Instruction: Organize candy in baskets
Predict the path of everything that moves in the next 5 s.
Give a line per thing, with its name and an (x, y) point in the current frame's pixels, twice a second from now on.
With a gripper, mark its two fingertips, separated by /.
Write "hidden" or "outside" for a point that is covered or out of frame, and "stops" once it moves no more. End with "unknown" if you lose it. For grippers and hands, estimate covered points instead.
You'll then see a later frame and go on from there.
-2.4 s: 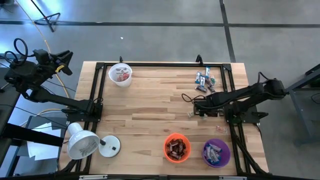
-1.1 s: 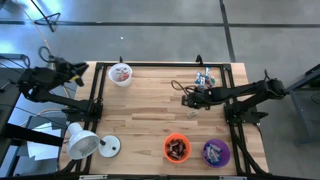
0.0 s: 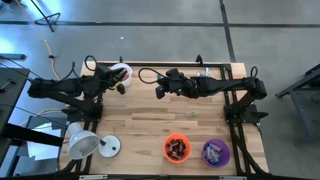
green wrapped candy: (159, 77) (159, 77) (158, 77) (155, 76) (151, 75) (151, 74) (151, 74) (151, 73) (152, 73) (152, 73) (147, 69)
robot's left gripper: (124, 69)/(126, 71) (129, 70)/(130, 73) (134, 83)/(135, 86) (133, 69)/(134, 71) (145, 73)/(146, 75) (150, 73)/(151, 75) (152, 70)/(153, 73) (151, 69)/(152, 71) (152, 72)/(153, 74) (153, 74)/(153, 74) (153, 75)/(153, 75)
robot's right gripper: (159, 81)/(159, 81) (159, 81)/(159, 81) (159, 80)/(159, 80) (155, 76)/(155, 76) (150, 77)/(150, 77) (149, 77)/(149, 77) (149, 77)/(149, 77) (150, 77)/(150, 77) (150, 76)/(150, 76) (150, 76)/(150, 76) (149, 78)/(151, 76)

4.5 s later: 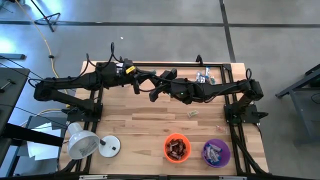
green wrapped candy: (152, 73) (147, 69) (142, 66) (138, 64) hidden hidden hidden hidden hidden hidden hidden
robot's left gripper: (153, 74)/(153, 74) (153, 75)/(153, 75) (149, 72)/(149, 72) (128, 58)/(128, 58) (116, 64)/(116, 64) (118, 66)/(120, 68) (136, 78)/(137, 80) (138, 76)/(139, 78) (135, 72)/(136, 74) (131, 66)/(133, 68) (129, 63)/(131, 66)
robot's right gripper: (150, 76)/(150, 76) (149, 78)/(151, 76) (148, 79)/(154, 74) (151, 83)/(157, 79) (153, 90)/(158, 86) (154, 94)/(160, 90) (189, 101)/(196, 98) (187, 107)/(193, 109) (186, 110)/(191, 114) (191, 109)/(196, 113) (190, 112)/(195, 117)

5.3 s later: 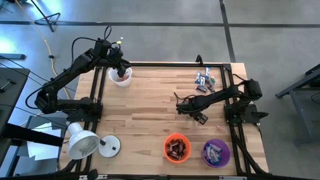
robot's left gripper: (129, 63)/(131, 66) (129, 63)/(131, 66) (135, 70)/(136, 72) (148, 72)/(148, 74) (157, 79)/(158, 80) (158, 83)/(159, 85) (164, 85)/(165, 87) stops
robot's right gripper: (190, 114)/(195, 118) (193, 115)/(193, 115) (185, 106)/(185, 106) (165, 93)/(165, 93) (161, 90)/(161, 90) (163, 88)/(163, 88) stops

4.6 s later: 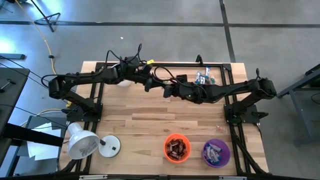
pale green wrapped candy: (166, 82) (166, 83) (167, 86) (167, 87) (163, 85) (153, 77) (143, 69) hidden hidden hidden hidden
robot's left gripper: (164, 83)/(164, 85) (164, 83)/(164, 85) (164, 84)/(164, 85) (164, 85)/(164, 86) (164, 86)/(164, 87) (164, 86)/(164, 86) (155, 70)/(155, 70) (119, 64)/(119, 64) (116, 66)/(117, 68) (133, 73)/(135, 75) (143, 72)/(145, 74)
robot's right gripper: (162, 85)/(162, 85) (162, 87)/(162, 87) (161, 89)/(161, 89) (161, 91)/(161, 91) (162, 90)/(162, 90) (161, 90)/(163, 89) (163, 91)/(167, 89) (170, 98)/(175, 97) (176, 106)/(181, 104) (198, 103)/(204, 101) (200, 98)/(205, 94)

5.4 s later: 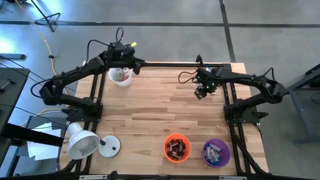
robot's left gripper: (144, 62)/(146, 64) (147, 57)/(149, 59) (149, 53)/(150, 54) (149, 53)/(150, 54) (149, 53)/(150, 54) (148, 54)/(150, 55) (150, 57)/(152, 58) (154, 65)/(155, 67) (155, 69)/(156, 71) (154, 70)/(155, 72) (151, 64)/(152, 66)
robot's right gripper: (201, 96)/(206, 93) (200, 93)/(204, 88) (202, 93)/(205, 89) (202, 94)/(204, 93) (201, 95)/(202, 95) (199, 109)/(199, 109) (192, 138)/(192, 138) (182, 145)/(182, 145) (181, 145)/(184, 143) (188, 140)/(193, 137) (212, 123)/(216, 120)

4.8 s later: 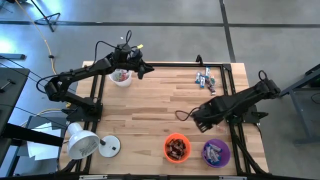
robot's left gripper: (153, 68)/(154, 70) (149, 58)/(150, 61) (150, 56)/(151, 57) (150, 55)/(151, 57) (147, 52)/(149, 53) (146, 51)/(148, 53) (153, 58)/(154, 59) (157, 60)/(157, 61) stops
robot's right gripper: (210, 126)/(214, 123) (215, 126)/(219, 124) (218, 128)/(222, 126) (214, 125)/(218, 126) (210, 127)/(215, 129) (217, 134)/(221, 132) (221, 128)/(223, 124) (221, 133)/(222, 128) (220, 135)/(222, 131) (220, 132)/(220, 132) (220, 130)/(220, 130)

